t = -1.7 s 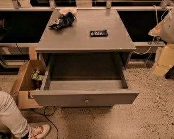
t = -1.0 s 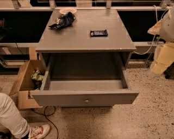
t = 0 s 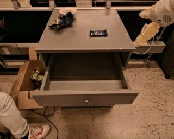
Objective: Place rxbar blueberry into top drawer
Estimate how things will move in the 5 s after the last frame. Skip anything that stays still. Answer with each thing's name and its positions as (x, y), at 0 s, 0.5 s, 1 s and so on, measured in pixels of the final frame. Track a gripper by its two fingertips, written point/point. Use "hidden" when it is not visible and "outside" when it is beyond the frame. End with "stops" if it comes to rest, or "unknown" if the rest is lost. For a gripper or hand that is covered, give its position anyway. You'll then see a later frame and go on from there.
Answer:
robot gripper: (134, 45)/(140, 15) (129, 42)/(135, 14) (124, 40)/(130, 14) (114, 37)/(122, 13) (107, 37)/(115, 15) (102, 37)/(111, 18) (98, 37)/(107, 19) (96, 38)/(105, 21) (95, 40)/(103, 22) (94, 41)/(102, 24) (93, 39)/(103, 23)

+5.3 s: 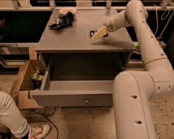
dark blue rxbar blueberry bar: (99, 33) (99, 33) (99, 33) (99, 33) (97, 35) (94, 36) (94, 36) (93, 31) (91, 36) (91, 37) (94, 41)
robot gripper: (93, 38)/(103, 22) (91, 36)/(103, 21) (88, 39)/(100, 27) (87, 41)/(100, 28) (87, 39)/(95, 31) (88, 37)/(90, 34) (88, 36)/(90, 33) (86, 32)/(88, 29) (83, 37)/(86, 34) (84, 38)/(86, 35) (86, 42)/(88, 39)

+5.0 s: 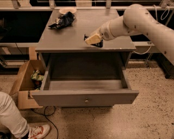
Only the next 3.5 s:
dark blue rxbar blueberry bar: (94, 41) (95, 50) (96, 61) (97, 69) (96, 71) (95, 73) (94, 75) (95, 74)
robot gripper: (86, 42)/(88, 39) (87, 52)/(89, 48) (87, 62)/(89, 59) (88, 69)/(91, 66) (89, 71)/(91, 68) (87, 73)/(89, 70) (86, 74)/(88, 71) (87, 73)/(90, 70)

